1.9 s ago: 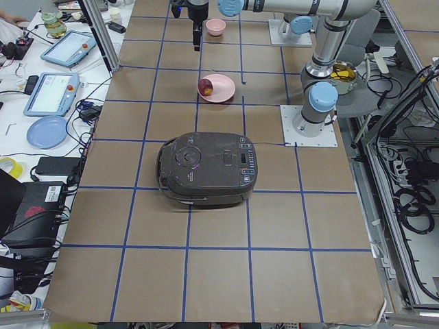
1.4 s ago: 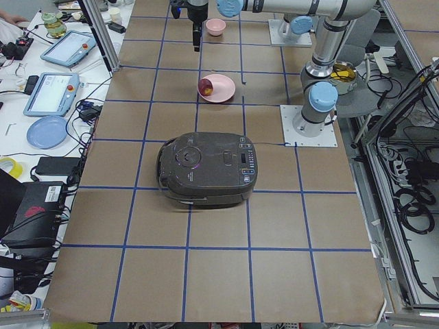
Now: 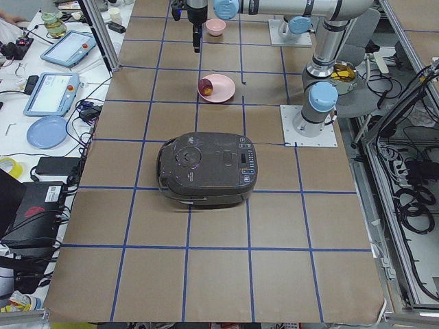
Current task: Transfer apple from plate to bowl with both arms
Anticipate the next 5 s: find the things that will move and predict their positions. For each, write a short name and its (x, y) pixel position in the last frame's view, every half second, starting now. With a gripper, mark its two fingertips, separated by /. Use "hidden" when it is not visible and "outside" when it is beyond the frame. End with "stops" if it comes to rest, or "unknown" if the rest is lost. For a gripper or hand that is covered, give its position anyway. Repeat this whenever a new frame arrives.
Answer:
red apple: (205, 87) (205, 87) (205, 87) (205, 87) (205, 87) (204, 85) (199, 77) (194, 70) (191, 67) stops
left gripper: (197, 53)/(197, 47) (196, 62)/(196, 56) (199, 71)/(199, 65) (201, 81)/(201, 75) (204, 89)/(204, 82) (204, 90)/(204, 83) (199, 82)/(199, 75) (194, 75)/(195, 68) (191, 72)/(192, 65) stops
right gripper: outside outside outside outside outside outside outside (217, 19)/(217, 15) (215, 25)/(215, 22) (213, 32)/(213, 29) (211, 39)/(211, 36)

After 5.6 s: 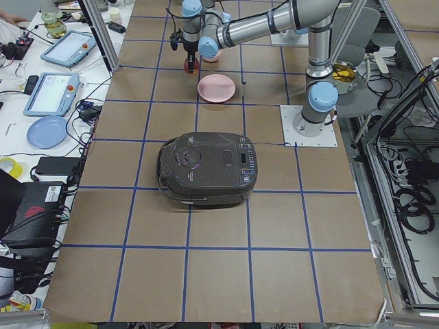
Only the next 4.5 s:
red apple: (191, 66) (197, 59) (203, 51) (206, 50) (209, 50) stops
left gripper: (191, 71)/(191, 64) (198, 64)/(198, 57) (204, 56)/(204, 49) (208, 55)/(208, 48) (210, 54)/(210, 48) (210, 54)/(210, 47) (208, 53)/(208, 46) (204, 53)/(205, 45) (199, 53)/(200, 45) (195, 53)/(195, 45)
right gripper: (209, 49)/(209, 45) (210, 40)/(210, 36) (212, 31)/(212, 26) outside outside outside outside outside outside outside

